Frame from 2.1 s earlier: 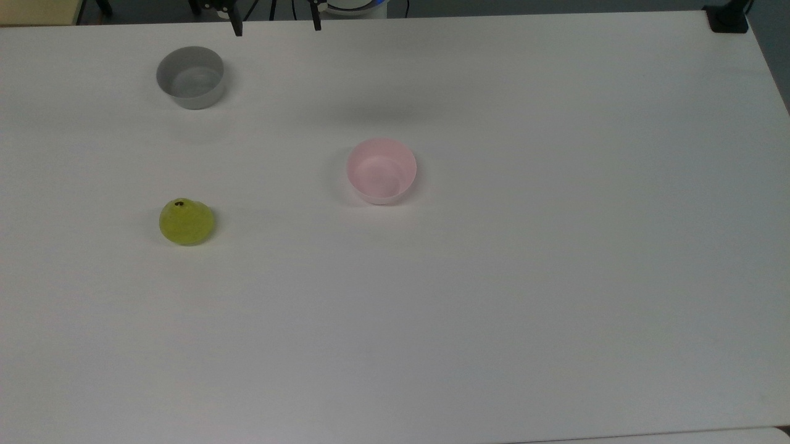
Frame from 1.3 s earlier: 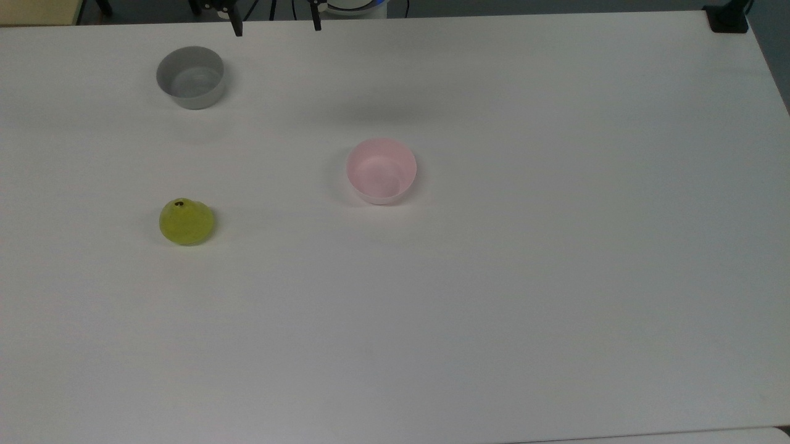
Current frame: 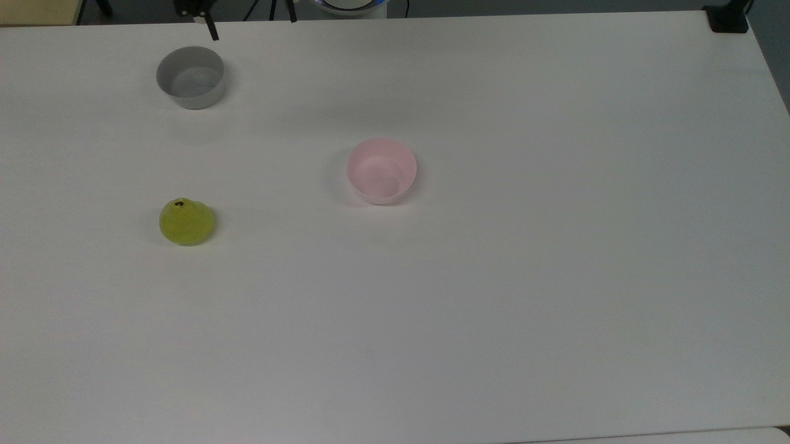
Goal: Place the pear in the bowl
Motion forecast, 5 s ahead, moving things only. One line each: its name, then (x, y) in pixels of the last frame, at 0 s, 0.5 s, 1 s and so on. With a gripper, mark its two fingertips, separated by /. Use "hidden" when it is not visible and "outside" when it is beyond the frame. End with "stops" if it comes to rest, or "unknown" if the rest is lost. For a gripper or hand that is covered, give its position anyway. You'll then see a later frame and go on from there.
green pear: (186, 222) (186, 222) (186, 222) (186, 222) (186, 222) (186, 222) (186, 222) (180, 222) (180, 210) (189, 159) (218, 110)
gripper: (212, 32)/(284, 18) (160, 61)/(232, 52) (135, 114)/(205, 110) (145, 134)/(209, 134) (141, 172)/(203, 175) (148, 201)/(207, 205) (152, 209)/(210, 213) (159, 223)/(204, 227) (158, 210)/(205, 215) (154, 161)/(205, 167) (191, 100)/(246, 102)

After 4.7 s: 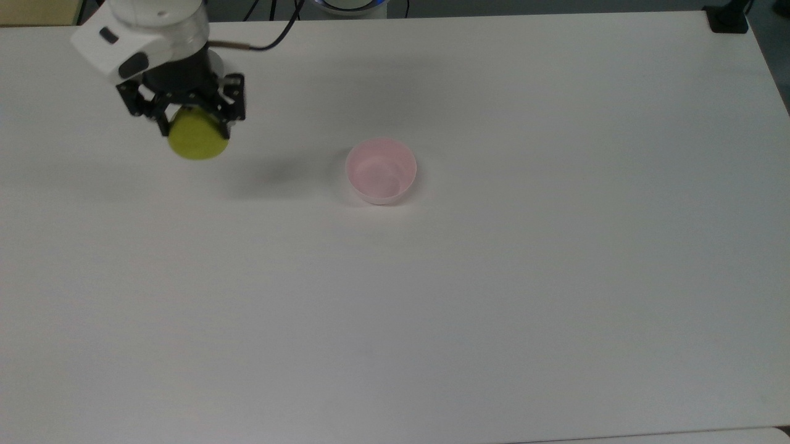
green pear: (197, 131) (235, 93) (271, 59) (301, 50) (330, 81) (349, 108) (385, 135) (391, 159) (391, 167) stops
gripper: (168, 130)/(221, 134) (206, 86)/(262, 86) (232, 55)/(288, 53) (276, 48)/(332, 41) (305, 89)/(357, 81) (326, 117)/(376, 109) (369, 143)/(416, 133) (376, 170)/(421, 161) (378, 180)/(421, 171) (369, 182)/(419, 173) (360, 167)/(416, 158)

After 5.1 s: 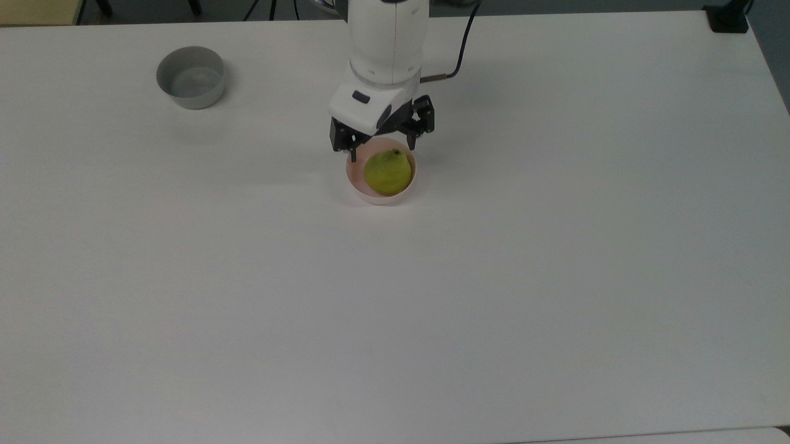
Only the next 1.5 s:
gripper: (359, 162)/(415, 152) (336, 108)/(399, 107) (291, 39)/(359, 42) outside

